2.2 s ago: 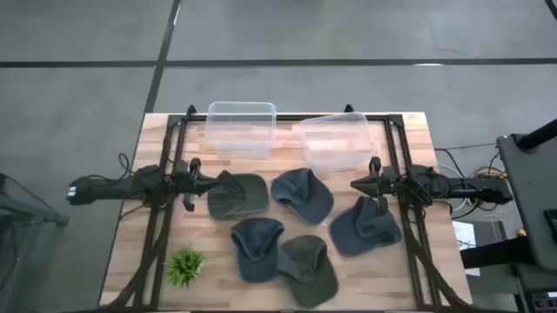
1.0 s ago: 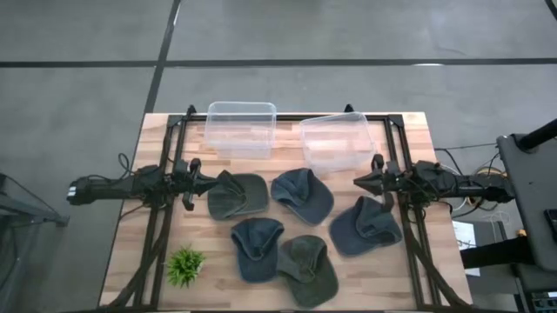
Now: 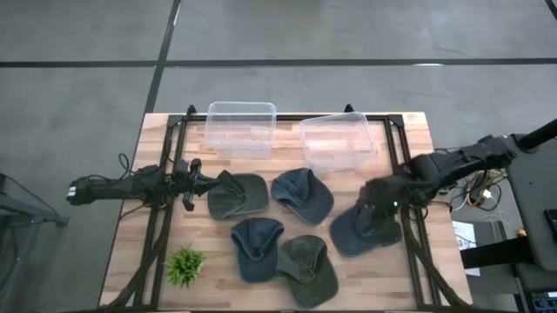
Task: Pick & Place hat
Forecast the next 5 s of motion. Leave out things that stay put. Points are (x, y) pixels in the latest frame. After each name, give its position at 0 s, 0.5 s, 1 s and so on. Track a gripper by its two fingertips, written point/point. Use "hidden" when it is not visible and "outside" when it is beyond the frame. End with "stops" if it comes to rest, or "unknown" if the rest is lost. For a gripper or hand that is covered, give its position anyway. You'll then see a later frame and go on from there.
robot's right gripper: (370, 226)/(370, 225) (379, 253)/(379, 252) (379, 275)/(380, 274) (368, 276)/(375, 276) (356, 268)/(363, 269) (356, 269)/(362, 268) (349, 268)/(356, 267) (353, 264)/(360, 265) (372, 254)/(380, 255) (371, 256)/(378, 255) (368, 267)/(376, 268)

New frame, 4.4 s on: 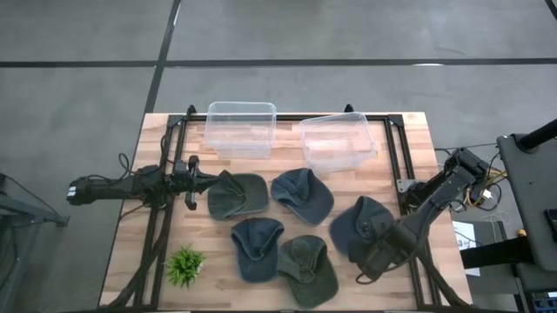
robot's right gripper: (371, 255)/(378, 255) (367, 262)/(375, 263) (364, 269)/(372, 271) (365, 257)/(373, 260) (366, 256)/(374, 259) (360, 255)/(367, 258) (362, 252)/(369, 256) (366, 250)/(374, 253) (368, 247)/(375, 250) (365, 247)/(372, 250) (360, 248)/(368, 251)

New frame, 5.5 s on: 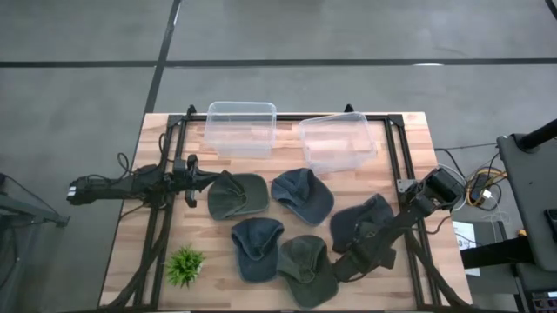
robot's right gripper: (359, 250)/(366, 252) (359, 251)/(366, 253) (358, 252)/(365, 253) (356, 254)/(363, 255) (356, 251)/(362, 248) (356, 254)/(360, 250) (358, 256)/(363, 248) (363, 254)/(367, 242) (364, 260)/(367, 247) stops

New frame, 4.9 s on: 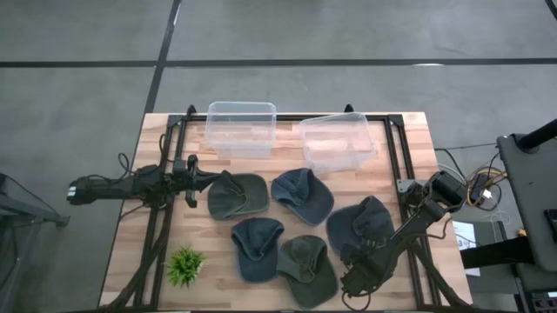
navy baseball cap: (361, 227) (361, 227) (364, 226) (364, 224) (346, 212) (326, 180) (322, 129) (327, 98) (341, 106) (340, 114) (335, 121)
robot's right gripper: (363, 262)/(366, 250) (363, 258)/(366, 246) (363, 249)/(366, 241) (368, 240)/(368, 240) (354, 231)/(354, 231) (329, 195)/(329, 195) (324, 136)/(324, 136) (340, 116)/(340, 116) (360, 122)/(360, 122) (351, 131)/(351, 131) (348, 134)/(348, 134)

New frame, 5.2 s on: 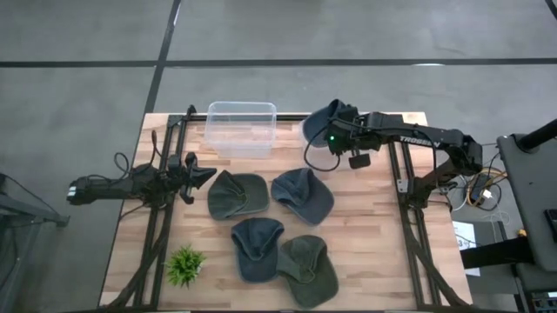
navy baseball cap: (333, 124) (334, 126) (336, 127) (337, 129) (337, 131) (337, 134) (337, 138) stops
robot's right gripper: (347, 138)/(347, 138) (348, 144)/(348, 144) (350, 142)/(350, 142) (349, 142)/(349, 141) (350, 146)/(349, 139) (352, 143)/(351, 134) (354, 144)/(353, 135) (338, 163)/(338, 156) (328, 204)/(329, 197) (329, 204)/(333, 196) (327, 199)/(334, 191)

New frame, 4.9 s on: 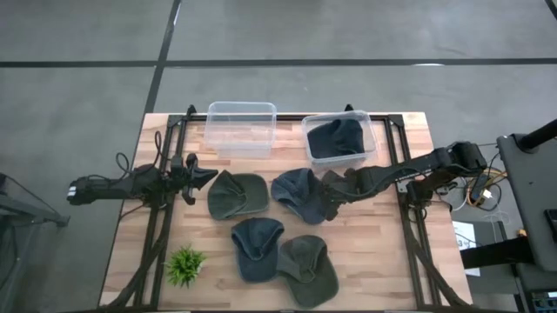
navy baseball cap: (302, 196) (302, 196) (302, 196) (302, 196) (303, 200) (308, 181) (325, 142) (325, 128) (309, 132) (294, 129) (292, 113)
robot's left gripper: (218, 173)/(218, 173) (218, 173)/(218, 173) (218, 173)/(218, 173) (218, 173)/(218, 173) (218, 173)/(218, 173) (218, 173)/(218, 173) (218, 173)/(218, 173) (207, 163)/(207, 163) (207, 163)/(207, 163) (207, 162)/(207, 162) (236, 159)/(236, 159)
robot's right gripper: (325, 200)/(332, 192) (326, 195)/(334, 188) (322, 196)/(329, 189) (323, 197)/(326, 195) (324, 198)/(324, 198) (329, 189)/(330, 189) (353, 151)/(353, 151) (354, 134)/(354, 135) (327, 149)/(328, 149) (306, 154)/(306, 154) (307, 141)/(307, 141)

